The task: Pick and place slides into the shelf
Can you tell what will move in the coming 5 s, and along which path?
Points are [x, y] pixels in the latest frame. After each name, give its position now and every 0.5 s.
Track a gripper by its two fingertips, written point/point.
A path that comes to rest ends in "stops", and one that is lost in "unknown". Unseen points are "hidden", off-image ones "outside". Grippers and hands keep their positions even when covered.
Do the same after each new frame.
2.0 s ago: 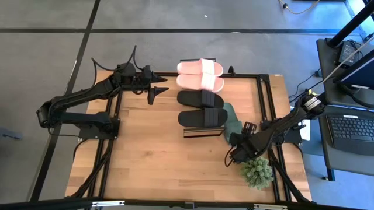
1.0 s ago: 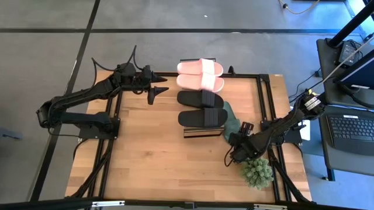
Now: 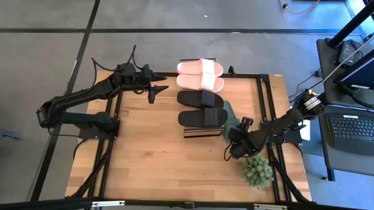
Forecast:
green slide sandal: [231, 122] [237, 118] [239, 123] [239, 125] [240, 128] [243, 132] [235, 135] [218, 113] [204, 99] [201, 92] [196, 93]
robot's right gripper: [235, 132]/[237, 126] [244, 126]/[244, 126] [247, 122]/[247, 122] [247, 123]/[247, 123] [245, 126]/[245, 126] [250, 136]/[250, 136] [243, 130]/[243, 130] [242, 109]/[242, 109] [220, 87]/[220, 87] [218, 84]/[218, 84] [214, 84]/[214, 84]

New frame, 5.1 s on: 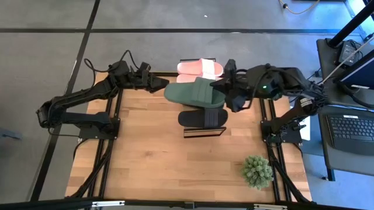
green slide sandal: [195, 93] [191, 93] [191, 90] [187, 85] [180, 73] [172, 62] [163, 61] [153, 76] [142, 92] [152, 102] [161, 109]
robot's left gripper: [170, 84]/[169, 81] [171, 87]/[171, 85] [171, 87]/[171, 85] [171, 87]/[171, 86] [170, 84]/[170, 83] [161, 65]/[161, 65] [137, 54]/[137, 54] [121, 72]/[123, 71] [125, 91]/[127, 91] [137, 95]/[138, 95] [149, 101]/[150, 100]
robot's right gripper: [213, 85]/[213, 85] [207, 82]/[207, 82] [206, 82]/[206, 82] [207, 82]/[206, 81] [210, 79]/[210, 72] [222, 68]/[226, 53] [225, 72]/[229, 58] [222, 76]/[224, 62] [222, 73]/[225, 58] [223, 77]/[224, 63] [233, 76]/[233, 63]

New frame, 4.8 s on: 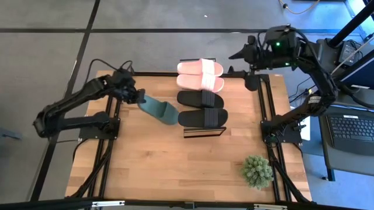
green slide sandal: [158, 109] [165, 111] [175, 113] [182, 116] [186, 114] [189, 110] stops
robot's left gripper: [144, 102]/[145, 101] [152, 103]/[153, 103] [162, 104]/[163, 104] [169, 107]/[170, 107] [172, 108]/[173, 108] [172, 104]/[174, 104] [176, 107]/[177, 107] [173, 110]/[176, 109] [172, 111]/[177, 109] [167, 110]/[174, 109] [161, 103]/[167, 104]
robot's right gripper: [228, 74]/[229, 60] [231, 75]/[233, 63] [240, 76]/[244, 65] [240, 83]/[243, 72] [245, 88]/[248, 76] [248, 88]/[251, 76] stops

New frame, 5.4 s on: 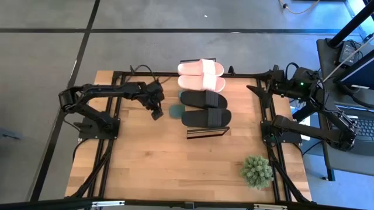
green slide sandal: [191, 111] [191, 111] [191, 111] [195, 111] [197, 111] [198, 111] stops
robot's left gripper: [159, 109]/[162, 114] [161, 113]/[164, 119] [167, 111]/[170, 117] [175, 111]/[178, 117] [177, 112]/[181, 118] [178, 111]/[182, 117] [181, 110]/[184, 116] [180, 111]/[184, 116] [178, 113]/[182, 119] [169, 122]/[172, 127] [171, 77]/[173, 82]
robot's right gripper: [247, 87]/[250, 77] [243, 85]/[247, 76] [243, 85]/[247, 77] [243, 86]/[247, 77] [243, 86]/[247, 78] [243, 86]/[247, 78] [243, 86]/[247, 78] [243, 87]/[247, 78] [243, 87]/[247, 78] [243, 88]/[247, 80] [242, 71]/[249, 62]

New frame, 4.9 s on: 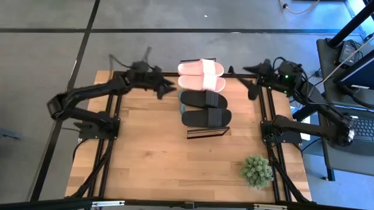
robot's left gripper: [176, 89]/[178, 94] [155, 69]/[158, 74] [148, 81]/[150, 87] [145, 82]/[146, 88] [140, 88]/[141, 95] stops
robot's right gripper: [238, 79]/[242, 70] [249, 70]/[256, 62] [253, 76]/[259, 69] [254, 83]/[260, 76] [253, 88]/[258, 81] [256, 82]/[262, 76] [251, 83]/[256, 78] [254, 80]/[261, 76] [251, 82]/[258, 78] stops

